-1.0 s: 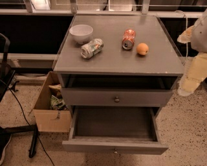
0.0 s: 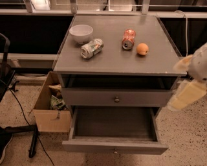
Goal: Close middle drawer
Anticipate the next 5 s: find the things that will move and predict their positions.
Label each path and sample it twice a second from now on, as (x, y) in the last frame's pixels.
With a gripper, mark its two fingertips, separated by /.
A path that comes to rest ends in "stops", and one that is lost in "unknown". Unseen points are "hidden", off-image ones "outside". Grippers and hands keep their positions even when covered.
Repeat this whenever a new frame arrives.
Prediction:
robot gripper: (174, 68)/(169, 107) (168, 87)/(165, 112) (161, 105)/(160, 116) (157, 117)/(157, 119) (159, 125)/(159, 127) (161, 136)/(161, 139) (159, 150)/(159, 152) (158, 151)/(158, 153) (157, 154)/(157, 157) (152, 154)/(152, 156) (147, 154)/(147, 156)

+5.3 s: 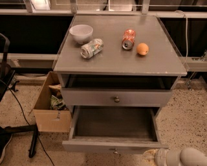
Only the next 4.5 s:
gray drawer with metal knob: (115, 130) (115, 128) (115, 126) (115, 125) (115, 124) (114, 121) (114, 117) (114, 113) (114, 109) (114, 109)
robot gripper: (143, 154)/(143, 156) (140, 151)/(140, 153) (136, 147)/(136, 149) (134, 145)/(134, 147) (133, 143)/(133, 145) (132, 138)/(132, 140) (130, 131)/(130, 133) (128, 123)/(128, 126) (125, 118)/(125, 121) (125, 122)/(125, 124)

